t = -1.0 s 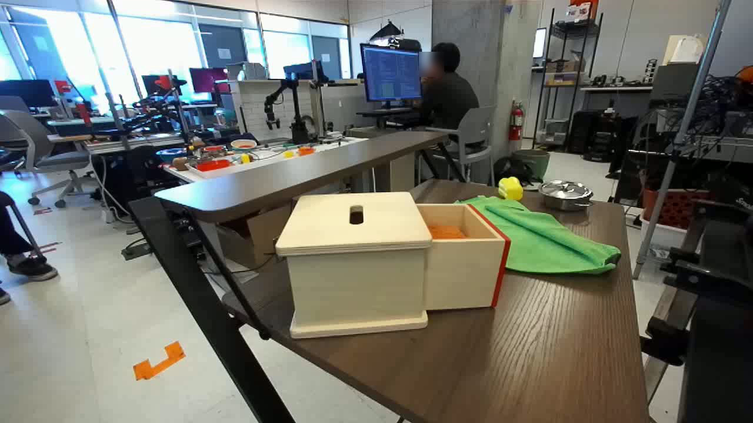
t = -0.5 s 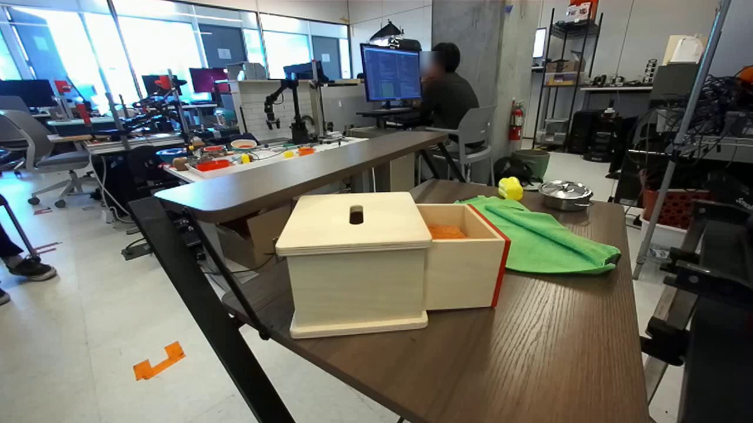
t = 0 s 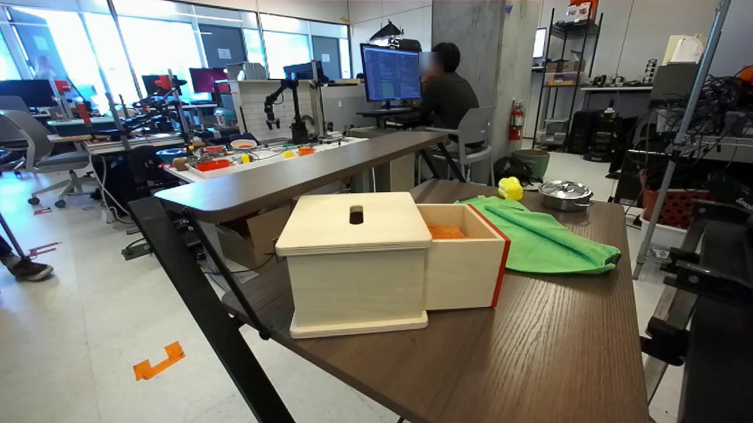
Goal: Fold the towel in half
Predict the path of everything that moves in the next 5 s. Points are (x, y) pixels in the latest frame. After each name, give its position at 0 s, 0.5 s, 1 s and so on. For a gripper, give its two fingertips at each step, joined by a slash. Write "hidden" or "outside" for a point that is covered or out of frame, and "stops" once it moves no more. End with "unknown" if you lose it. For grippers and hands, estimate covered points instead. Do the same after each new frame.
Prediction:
gripper: outside outside (647, 59)/(647, 60) (557, 126)/(545, 147) (565, 154)/(563, 176) (610, 184)/(631, 211) (611, 185)/(633, 212) (606, 197)/(647, 223) (618, 205)/(666, 230) (628, 207)/(672, 239) (618, 219)/(654, 257)

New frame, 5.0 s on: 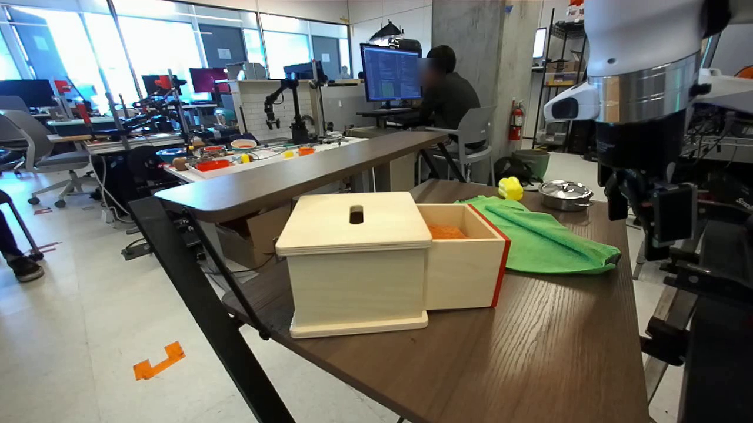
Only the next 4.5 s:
green towel: (537, 239) (537, 239) (536, 238) (530, 238) (519, 231) (521, 218) (520, 212) (517, 213) (514, 215) (512, 218)
gripper: (618, 219)/(654, 257) (601, 231)/(628, 270) (596, 258)/(611, 280) (593, 270)/(594, 271) (555, 246)/(555, 246) (537, 191)/(537, 191) (531, 180)/(531, 180) (511, 194)/(511, 194) (502, 209)/(502, 210) (493, 210)/(495, 217)

